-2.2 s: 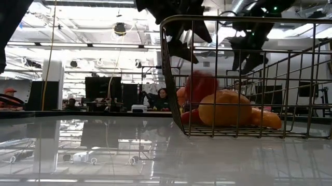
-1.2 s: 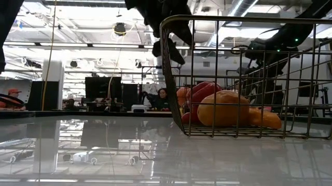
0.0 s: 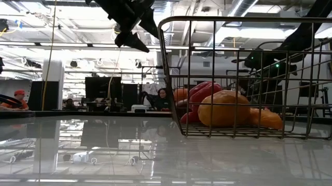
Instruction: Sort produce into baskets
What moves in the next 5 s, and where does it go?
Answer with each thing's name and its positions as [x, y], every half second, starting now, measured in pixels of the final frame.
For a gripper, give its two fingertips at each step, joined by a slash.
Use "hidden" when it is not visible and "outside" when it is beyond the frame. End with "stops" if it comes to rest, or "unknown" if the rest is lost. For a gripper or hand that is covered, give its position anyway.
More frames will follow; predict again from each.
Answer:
white garlic bulb: hidden hidden hidden hidden hidden [275, 113] [274, 113] [274, 113] [274, 113] hidden [241, 89]
robot's left gripper: [149, 51]/[161, 40] [146, 54]/[158, 44] stops
robot's right gripper: [235, 111]/[239, 114] [234, 111]/[234, 111] [243, 101]/[243, 101] [245, 86]/[245, 86] [239, 47]/[239, 47] [247, 54]/[249, 57] [258, 62]/[265, 71] [268, 94]/[275, 99] [270, 103]/[277, 106] [271, 119]/[277, 119] [262, 104]/[267, 105]

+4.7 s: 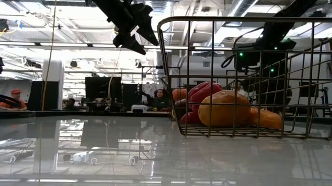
dark red bell pepper: [205, 100] [198, 100] [198, 100] [193, 102] [190, 103] [188, 104] stops
white garlic bulb: hidden [241, 89] [241, 41] hidden hidden hidden hidden hidden hidden hidden hidden
robot's left gripper: [145, 54]/[157, 46] [145, 56]/[157, 47] [145, 56]/[156, 47] [146, 54]/[158, 45] [150, 49]/[161, 38] [141, 20]/[149, 6] [129, 20]/[137, 5] [126, 22]/[137, 8] [126, 21]/[137, 7] [126, 22]/[138, 10] [132, 24]/[144, 14]
robot's right gripper: [274, 120]/[279, 120] [250, 89]/[255, 90] [243, 38]/[244, 49] [241, 39]/[238, 56] [249, 65]/[252, 75] [242, 102]/[245, 105] [231, 107]/[235, 110] [241, 115]/[243, 116] [241, 119]/[241, 119] [244, 97]/[246, 97] [229, 61]/[230, 62]

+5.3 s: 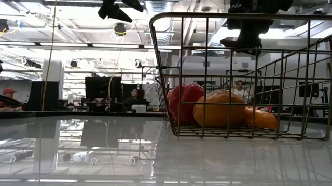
ribbed red tomato: hidden hidden hidden hidden hidden hidden [230, 71] [230, 39] [245, 45] [235, 52] [224, 46]
robot's left gripper: [132, 22]/[143, 13] [134, 22]/[144, 11] [134, 23]/[144, 14] [128, 28]/[139, 19] [126, 30]/[137, 22] [125, 30]/[136, 23] [128, 30]/[138, 21] [129, 29]/[139, 20] [129, 29]/[139, 20] [130, 29]/[139, 19] [149, 38]/[157, 21]
robot's right gripper: [238, 46]/[238, 51] [241, 63]/[247, 73] [234, 86]/[245, 91] [226, 102]/[238, 107] [223, 107]/[233, 112] [225, 103]/[235, 108] [227, 68]/[238, 76] [227, 15]/[228, 41] [237, 30]/[240, 56] [233, 36]/[233, 60] [224, 34]/[217, 53]

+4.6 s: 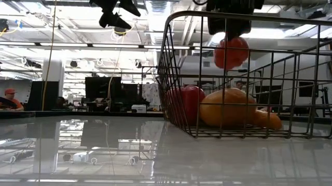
ribbed red tomato: [231, 53] [222, 44] [211, 29] [211, 79] [223, 95] [223, 97] stops
robot's left gripper: [131, 29]/[140, 18] [154, 42]/[162, 24] [181, 45]/[190, 21] [176, 50]/[189, 29] [170, 40]/[181, 21] [151, 34]/[162, 21] [146, 37]/[156, 26] [139, 41]/[149, 31] [139, 42]/[149, 31] [132, 37]/[142, 26] [127, 36]/[137, 26]
robot's right gripper: [230, 37]/[231, 60] [225, 34]/[218, 53] [219, 13]/[210, 35] [198, 2]/[194, 20] [219, 33]/[222, 43] [241, 82]/[252, 82] [243, 103]/[257, 102] [251, 110]/[264, 106] [254, 112]/[266, 106] [258, 118]/[268, 113] [255, 115]/[262, 112]

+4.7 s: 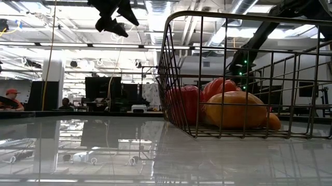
robot's left gripper: [128, 37]/[139, 26] [124, 32]/[134, 22] [125, 28]/[135, 20] [127, 30]/[136, 19] [112, 43]/[121, 27] [94, 64]/[103, 46] [89, 79]/[99, 62] [89, 87]/[98, 68] [87, 85]/[97, 65] [83, 80]/[92, 59] [80, 81]/[90, 60]
robot's right gripper: [257, 118]/[265, 113] [252, 105]/[259, 102] [217, 68]/[225, 73] [198, 61]/[207, 70] [212, 42]/[219, 54] [233, 50]/[241, 65] [246, 41]/[252, 59] [263, 37]/[268, 57] [258, 39]/[260, 61] [257, 38]/[257, 61] [260, 38]/[258, 62]

